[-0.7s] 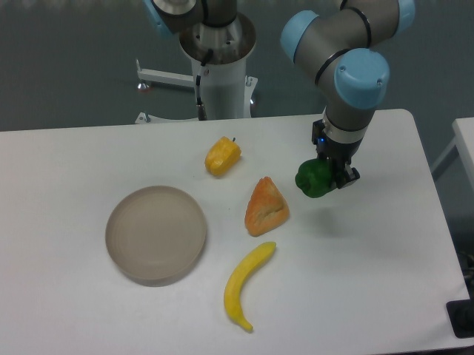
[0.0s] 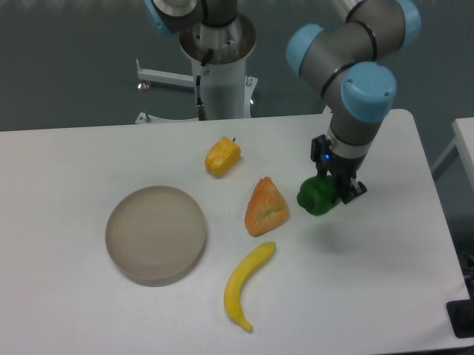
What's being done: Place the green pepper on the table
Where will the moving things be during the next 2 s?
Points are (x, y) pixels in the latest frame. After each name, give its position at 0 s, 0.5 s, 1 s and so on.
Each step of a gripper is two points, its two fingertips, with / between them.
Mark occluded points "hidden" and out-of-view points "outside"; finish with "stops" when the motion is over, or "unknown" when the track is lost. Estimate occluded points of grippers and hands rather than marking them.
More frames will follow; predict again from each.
green bell pepper: (317, 195) (333, 233) (330, 238) (328, 243) (325, 248)
black robot gripper: (313, 182)/(337, 202) (327, 219)/(350, 237) (321, 206)/(347, 229) (316, 193)/(344, 221) (310, 180)/(341, 213)

